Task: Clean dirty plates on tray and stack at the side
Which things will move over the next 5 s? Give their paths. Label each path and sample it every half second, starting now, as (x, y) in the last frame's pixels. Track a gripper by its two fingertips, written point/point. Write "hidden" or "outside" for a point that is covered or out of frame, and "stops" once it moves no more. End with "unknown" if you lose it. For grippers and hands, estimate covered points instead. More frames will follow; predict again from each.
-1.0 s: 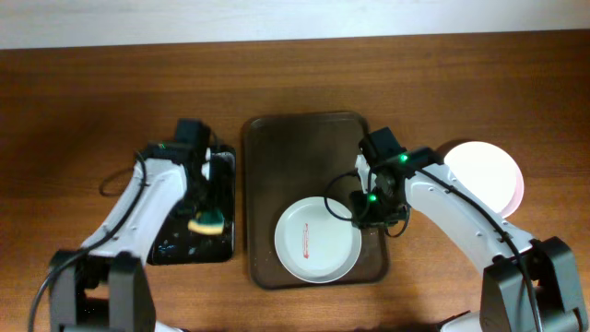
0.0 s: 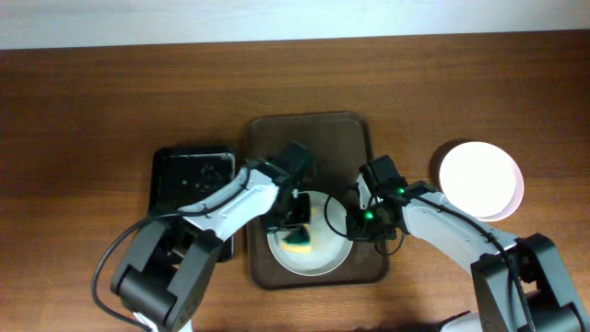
white plate: (310, 233) (313, 229) (308, 224) (331, 219) (325, 189) (331, 179) (328, 186) (501, 177) (488, 178) (480, 178) (480, 178)
green and yellow sponge: (297, 232) (310, 232) (288, 224) (183, 237) (186, 227) stops
robot's left gripper: (296, 229)/(296, 229) (314, 216)/(314, 216) (277, 221)/(277, 221) (178, 227)/(178, 227) (167, 220)/(209, 207) stops
robot's right gripper: (351, 234)/(351, 234) (357, 228)/(357, 228) (348, 228)/(348, 228) (372, 214)/(372, 214) (361, 188)/(361, 188) (366, 182)/(366, 182) (368, 188)/(368, 188) (534, 206)/(534, 206) (419, 227)/(466, 208) (380, 224)/(425, 196) (380, 219)/(424, 195)

